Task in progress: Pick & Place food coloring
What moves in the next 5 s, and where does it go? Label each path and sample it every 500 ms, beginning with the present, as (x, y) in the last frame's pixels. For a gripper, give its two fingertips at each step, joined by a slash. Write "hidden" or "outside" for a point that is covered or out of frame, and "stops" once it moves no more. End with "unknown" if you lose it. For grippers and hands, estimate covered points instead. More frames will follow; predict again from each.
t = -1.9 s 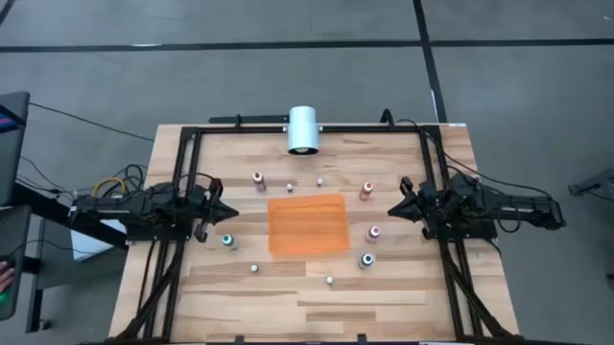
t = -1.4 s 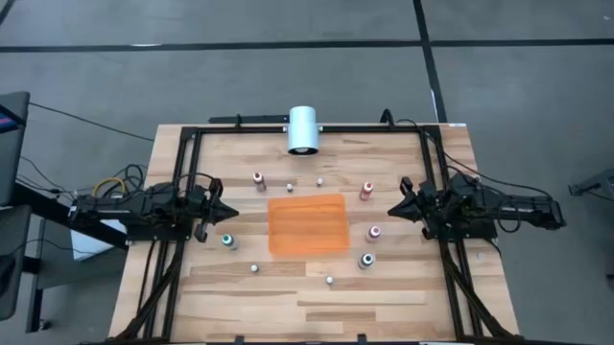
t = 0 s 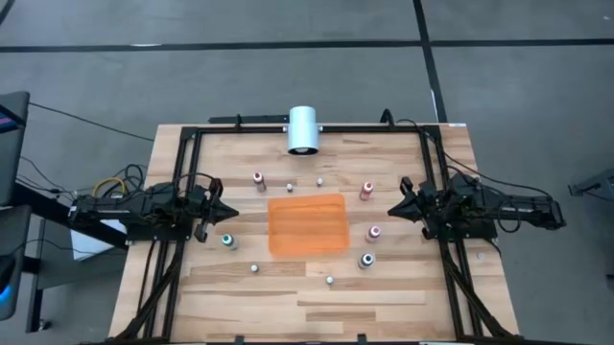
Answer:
robot's left gripper: (239, 214)/(239, 214) (239, 214)/(239, 214) (234, 194)/(234, 194) (227, 182)/(227, 182) (227, 178)/(227, 178) (230, 180)/(230, 180) (232, 180)/(232, 180) (237, 185)/(237, 185) (238, 186)/(239, 189) stops
robot's right gripper: (388, 213)/(388, 213) (388, 212)/(388, 212) (401, 197)/(401, 197) (423, 190)/(423, 190) (423, 190)/(423, 190) (387, 182)/(387, 182) (380, 188)/(381, 187) (373, 188)/(376, 180) (371, 189)/(376, 178) (364, 188)/(369, 177) (365, 186)/(369, 179)

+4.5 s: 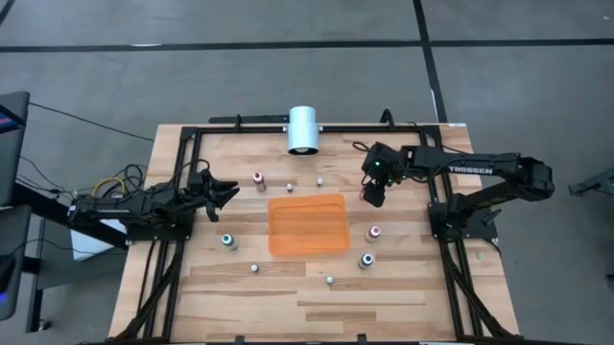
red food coloring bottle: (366, 191) (366, 191) (366, 191) (364, 191) (357, 192) (350, 193) (345, 194) (338, 199) hidden hidden hidden
robot's right gripper: (364, 188)/(369, 177) (365, 186)/(369, 179) (367, 183)/(368, 181) (367, 183)/(368, 182) (361, 181)/(362, 180) (353, 187)/(354, 185) (345, 187)/(345, 185) (334, 200)/(335, 198) stops

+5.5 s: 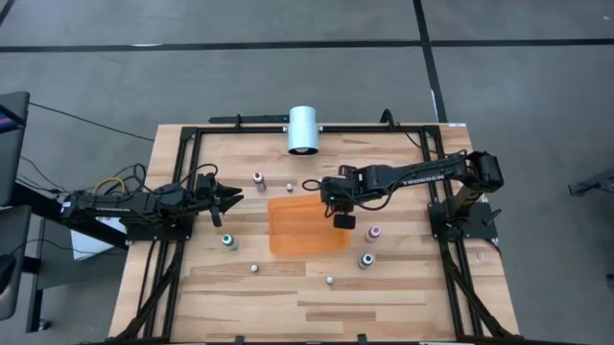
robot's right gripper: (335, 201)/(336, 198) (337, 204)/(337, 194) (347, 200)/(348, 186) (375, 223)/(376, 209) (390, 237)/(390, 222) (376, 233)/(377, 219) (377, 239)/(378, 228) (387, 229)/(389, 223) (381, 237)/(382, 231) (380, 236)/(381, 230) (380, 231)/(381, 225)

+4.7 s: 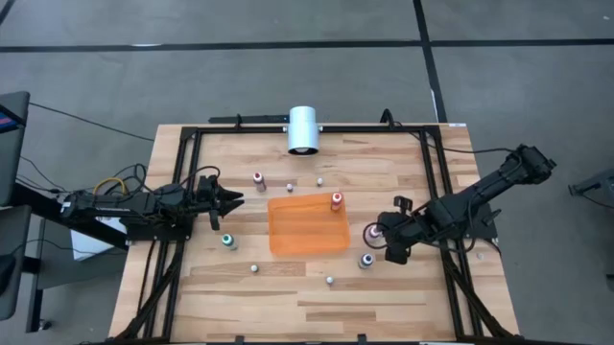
pink food coloring bottle: (373, 234) (373, 234) (372, 235) (372, 235) (372, 235) (371, 234) (363, 224) (345, 230) (322, 242) stops
robot's right gripper: (381, 234)/(382, 228) (379, 234)/(379, 228) (374, 234)/(375, 228) (374, 234)/(375, 228) (374, 231)/(374, 231) (373, 229)/(373, 229) (368, 217)/(368, 217) (361, 213)/(361, 212) (353, 216)/(353, 216) stops

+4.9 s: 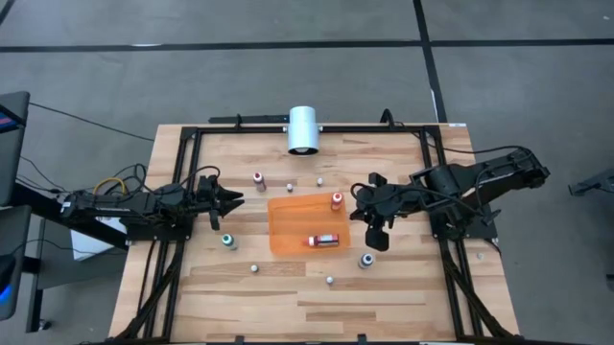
robot's left gripper: (244, 196)/(244, 201) (244, 196)/(244, 201) (244, 196)/(244, 201) (243, 195)/(244, 201) (243, 190)/(244, 196) (240, 182)/(242, 188) (250, 176)/(253, 182) (259, 168)/(263, 175) (252, 164)/(257, 169) (250, 165)/(259, 172) (254, 172)/(263, 180)
robot's right gripper: (351, 217)/(351, 217) (356, 228)/(356, 228) (362, 230)/(362, 230) (374, 220)/(374, 220) (381, 214)/(381, 214) (386, 207)/(386, 207) stops

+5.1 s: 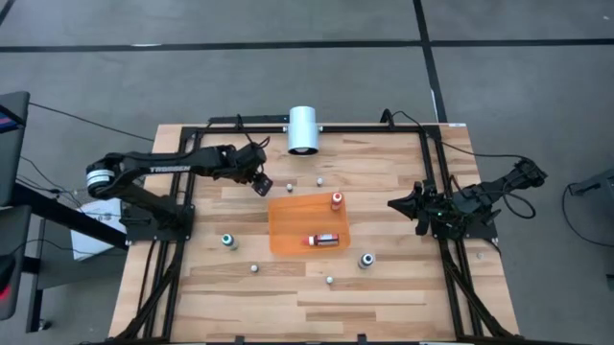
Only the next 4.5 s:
purple food coloring bottle: hidden hidden hidden hidden (283, 215) (296, 209) hidden hidden hidden hidden
robot's left gripper: (256, 172)/(265, 180) (257, 176)/(263, 180) (255, 170)/(260, 174) (280, 177)/(283, 183) (282, 205)/(284, 212) (295, 201)/(299, 206) (297, 205)/(302, 210) (282, 210)/(287, 215) (277, 207)/(283, 212) (277, 201)/(282, 205)

